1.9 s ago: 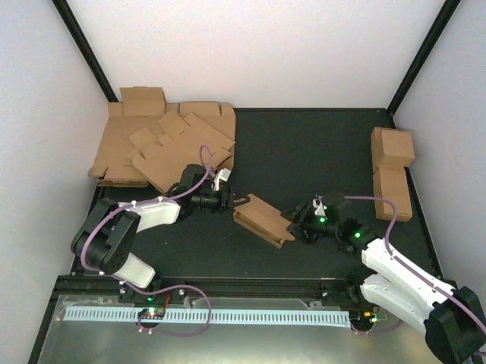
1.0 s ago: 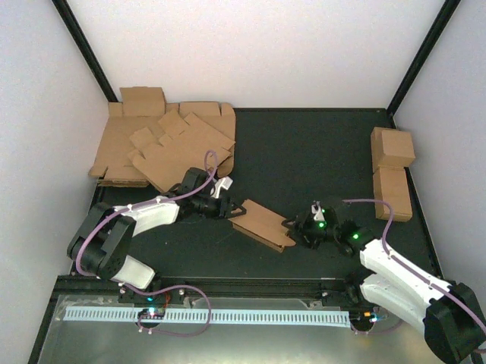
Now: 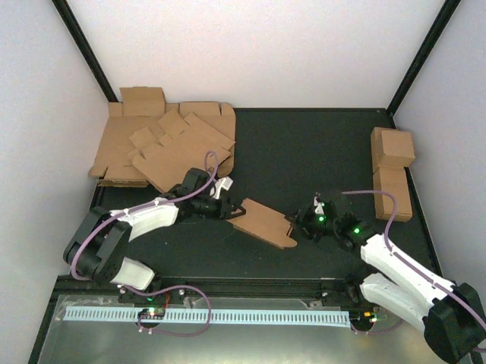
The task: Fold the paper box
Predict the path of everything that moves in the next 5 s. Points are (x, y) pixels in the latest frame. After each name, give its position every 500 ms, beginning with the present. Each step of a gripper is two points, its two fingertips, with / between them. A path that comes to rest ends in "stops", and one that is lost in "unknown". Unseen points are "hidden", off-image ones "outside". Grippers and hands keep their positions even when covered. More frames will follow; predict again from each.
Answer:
brown cardboard box: (263, 223) (261, 224) (260, 226) (257, 227) (256, 228) (256, 229) (255, 226) (254, 216) (252, 209) stops
left gripper: (245, 209)/(245, 214) (241, 213)/(242, 217) (238, 216)/(238, 220) (237, 219)/(237, 223) (235, 220)/(235, 224) (234, 218)/(233, 222) (234, 217)/(233, 221) (235, 207)/(234, 211) (234, 202)/(233, 206) (230, 218)/(229, 223) (234, 234)/(232, 243)
right gripper: (286, 217)/(291, 225) (290, 221)/(292, 228) (291, 224)/(291, 230) (283, 227)/(283, 231) (284, 230)/(284, 234) (285, 226)/(285, 230) (284, 219)/(284, 223) (277, 207)/(278, 212) (272, 196)/(273, 201) (269, 190)/(272, 196) (257, 187)/(267, 195)

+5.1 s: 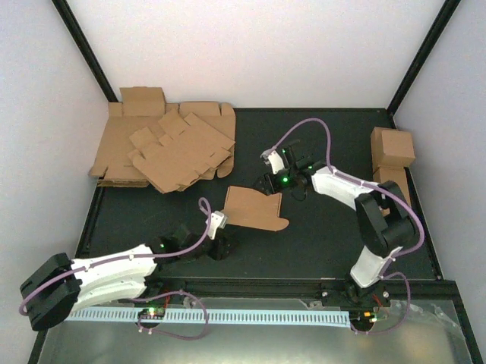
brown cardboard box: (254, 209) (253, 210) (253, 206) (254, 199) (254, 191) (254, 192) (251, 198) (248, 205) stops
left gripper: (235, 238)/(232, 248) (236, 238)/(234, 247) (238, 234)/(236, 242) (241, 227)/(238, 236) (243, 221)/(240, 229) (249, 212)/(246, 220) (253, 213)/(252, 218) (245, 219)/(243, 229) (232, 215)/(230, 223) (225, 205)/(223, 210) (220, 196)/(219, 200)
right gripper: (254, 187)/(266, 195) (252, 190)/(265, 196) (254, 189)/(266, 194) (258, 184)/(268, 189) (262, 179)/(270, 185) (259, 178)/(268, 184) (255, 181)/(263, 186) (250, 186)/(260, 190) (254, 182)/(260, 187) (266, 183)/(270, 189) (279, 188)/(283, 195)

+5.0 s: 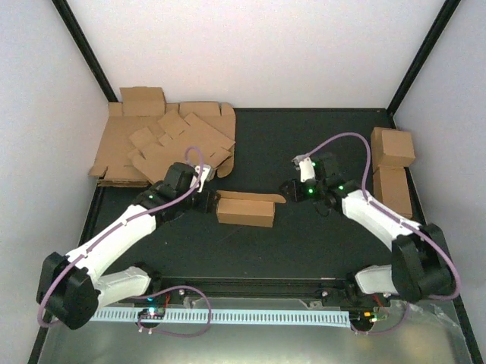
brown cardboard box: (247, 209) (247, 209) (246, 203) (244, 195) stops
right gripper: (279, 188)/(284, 196) (293, 188)/(298, 200) (274, 200)/(278, 210) (249, 206)/(252, 213) (245, 195)/(248, 202) (243, 196)/(245, 204) (242, 197)/(243, 207) (249, 192)/(249, 204) (272, 179)/(272, 190) (284, 176)/(285, 184) (277, 191)/(278, 196)

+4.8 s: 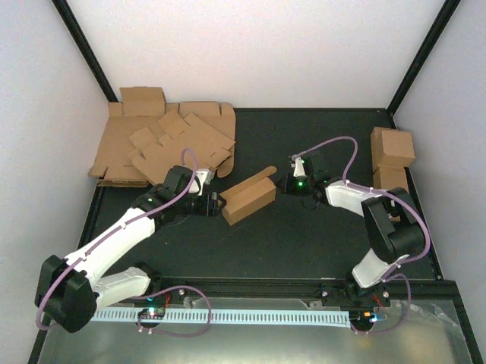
brown cardboard box: (248, 196) (247, 197) (247, 197) (243, 202) (238, 209) (237, 212) (236, 213) (234, 214) stops
left gripper: (226, 201)/(226, 205) (227, 200)/(226, 204) (228, 201)/(227, 205) (227, 200)/(226, 204) (223, 197)/(223, 202) (219, 200)/(219, 205) (214, 205)/(213, 209) (212, 207)/(212, 211) (211, 209)/(210, 212) (209, 209)/(209, 213) (207, 206)/(206, 211)
right gripper: (276, 182)/(277, 187) (279, 208)/(280, 213) (276, 190)/(277, 195) (273, 194)/(273, 199) (272, 207)/(273, 212) (275, 204)/(277, 210) (271, 198)/(274, 204) (263, 203)/(265, 207) (259, 205)/(261, 210) stops

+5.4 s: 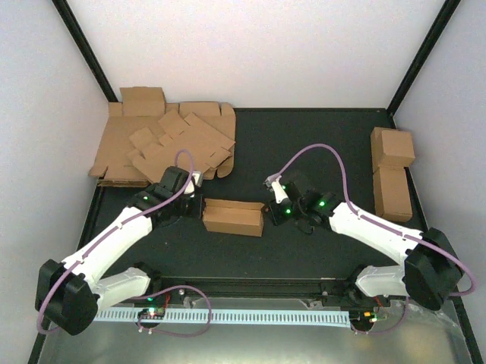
brown cardboard box: (233, 218) (233, 220) (233, 221) (235, 219) (235, 219) (235, 220) (236, 221) (239, 218) (243, 203) (249, 194) (244, 198)
left gripper: (206, 203)/(204, 210) (205, 206)/(204, 212) (205, 209)/(204, 214) (206, 209)/(205, 214) (206, 209)/(205, 214) (207, 208)/(206, 214) (209, 208)/(208, 214) (213, 207)/(212, 214) (214, 206)/(213, 215) (218, 196)/(217, 206) (228, 181)/(226, 186)

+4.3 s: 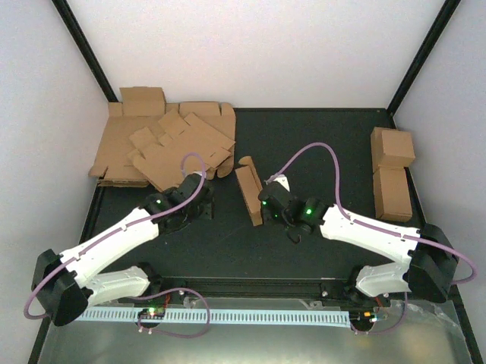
brown cardboard box: (251, 192) (246, 197) (239, 212) (235, 225) (235, 224) (234, 221) (236, 222) (237, 225) stops
left gripper: (215, 202)/(213, 213) (225, 186)/(223, 193) (228, 185)/(226, 191) (225, 193)/(222, 199) (219, 198)/(217, 202) stops
right gripper: (261, 207)/(262, 215) (264, 212)/(266, 218) (263, 221)/(266, 225) (261, 226)/(264, 231) (261, 226)/(264, 231) (259, 230)/(261, 235) (243, 222)/(256, 231) (231, 226)/(251, 236) (230, 237)/(249, 246) (230, 238)/(249, 248) (231, 241)/(249, 252)

